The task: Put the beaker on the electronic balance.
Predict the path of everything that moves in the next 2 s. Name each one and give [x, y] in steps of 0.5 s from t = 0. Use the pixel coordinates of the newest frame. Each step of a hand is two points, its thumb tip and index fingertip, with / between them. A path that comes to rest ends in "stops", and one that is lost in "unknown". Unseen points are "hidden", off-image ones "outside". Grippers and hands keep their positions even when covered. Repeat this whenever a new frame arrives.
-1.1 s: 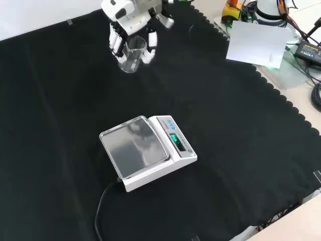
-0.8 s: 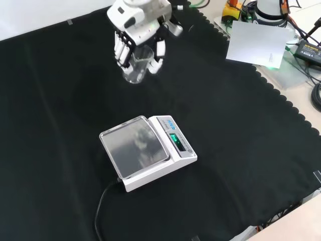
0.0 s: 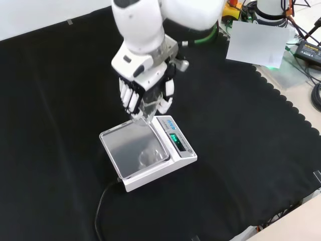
clear glass beaker: [146, 107] [146, 133] [147, 141] [145, 136] [145, 130]
white five-fingered robot hand: [159, 108]/[139, 117] [159, 133]/[139, 143] [160, 139]/[140, 150] [157, 135]/[138, 146] [157, 132]/[135, 141]

